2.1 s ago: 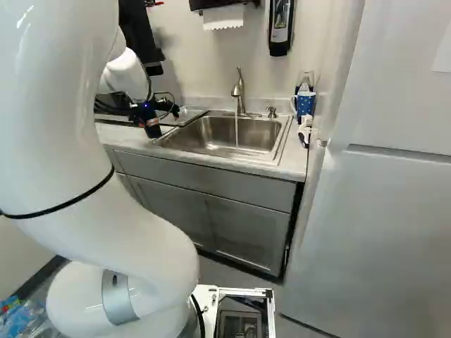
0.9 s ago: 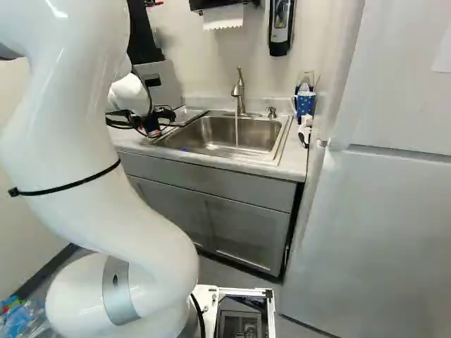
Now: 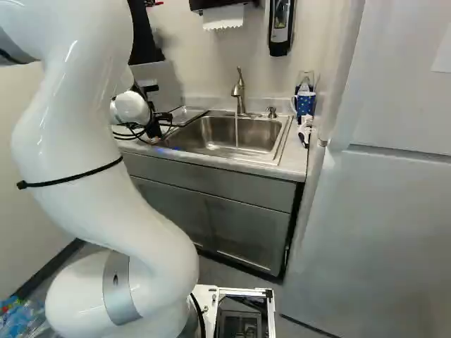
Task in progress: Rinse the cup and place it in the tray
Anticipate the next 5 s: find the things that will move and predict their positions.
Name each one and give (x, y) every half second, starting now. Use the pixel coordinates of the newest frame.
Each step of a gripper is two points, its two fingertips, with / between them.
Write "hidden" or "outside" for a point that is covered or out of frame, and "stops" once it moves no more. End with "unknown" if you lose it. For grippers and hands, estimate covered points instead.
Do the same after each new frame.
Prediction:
black cup: (151, 127) (151, 127) (151, 127) (151, 127) (152, 127) (154, 126) (161, 118) (173, 115) (185, 113) (196, 113) (206, 117)
black robot gripper: (141, 117)/(171, 118) (140, 117)/(170, 118) (140, 116)/(170, 117) (141, 116)/(169, 116) (144, 118)/(161, 118) (145, 118)/(161, 118) (154, 110)/(170, 110) (166, 106)/(182, 106) (177, 105)/(193, 105) (188, 105)/(204, 105) (198, 109)/(215, 109)

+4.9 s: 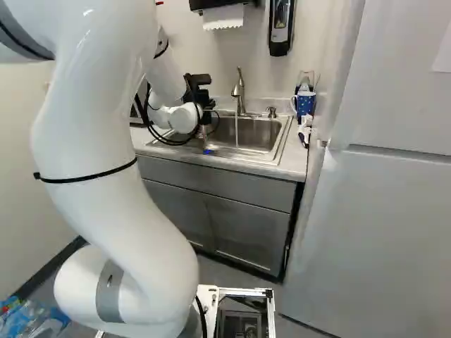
black cup: (204, 115) (213, 122) (221, 124) (230, 126) (234, 126) (236, 127) stops
black robot gripper: (197, 108)/(213, 108) (205, 114)/(221, 114) (214, 116)/(230, 116) (222, 118)/(239, 118) (226, 119)/(242, 119) (228, 119)/(245, 119) stops

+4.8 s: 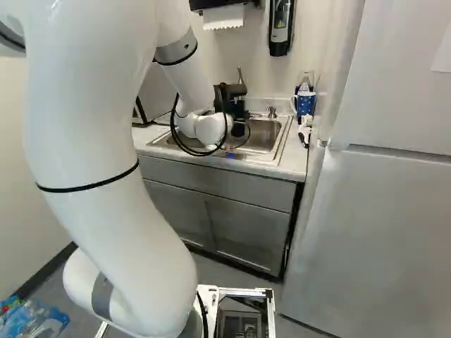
black cup: (237, 127) (237, 127) (237, 127) (237, 127) (237, 127) (236, 127) (229, 127) (219, 126) (211, 121) (204, 115) (198, 112)
black robot gripper: (230, 119)/(246, 119) (230, 119)/(246, 119) (230, 119)/(246, 119) (230, 119)/(246, 119) (230, 119)/(246, 119) (229, 119)/(245, 119) (221, 119)/(237, 119) (212, 118)/(228, 118) (203, 114)/(219, 114) (196, 108)/(212, 107) (190, 105)/(207, 104)

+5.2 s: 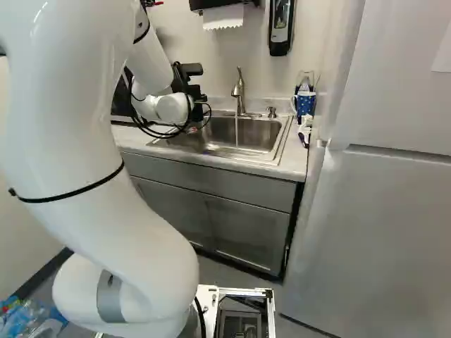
black cup: (196, 111) (193, 110) (192, 108) (192, 106) (192, 104) (193, 103) (195, 103) stops
black robot gripper: (188, 104)/(204, 103) (187, 101)/(203, 104) (188, 99)/(202, 106) (189, 97)/(201, 107) (191, 96)/(201, 109) (194, 95)/(200, 110) (197, 95)/(198, 110) (199, 96)/(197, 111) stops

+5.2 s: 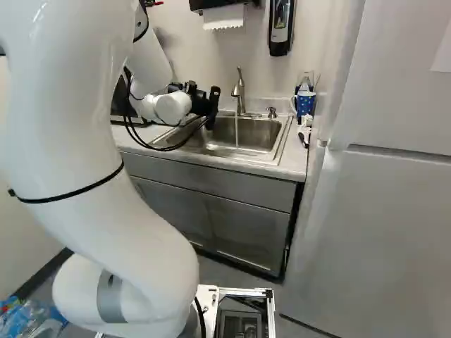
black cup: (197, 102) (195, 102) (194, 103) (192, 104) (192, 106) (192, 108) (193, 110) (195, 110) (194, 108) (189, 102) (183, 101)
black robot gripper: (200, 95)/(197, 111) (197, 94)/(198, 111) (195, 95)/(199, 110) (192, 96)/(200, 109) (189, 97)/(201, 108) (188, 99)/(202, 106) (187, 102)/(203, 104) (187, 103)/(204, 102) (185, 101)/(202, 99) (181, 96)/(197, 94) (175, 95)/(191, 92)

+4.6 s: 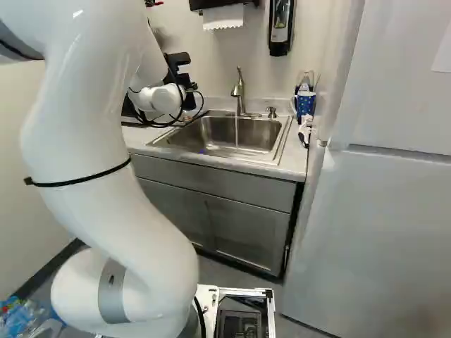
black cup: (188, 101) (182, 101) (179, 102) (178, 107) (177, 112) stops
black robot gripper: (180, 95)/(196, 93) (173, 94)/(190, 92) (171, 96)/(187, 94) (169, 101)/(185, 99) (168, 106)/(185, 104) (168, 106)/(185, 104) (166, 105)/(188, 102) (164, 104)/(190, 100) (163, 100)/(191, 96) (163, 95)/(192, 92) (165, 91)/(194, 88)

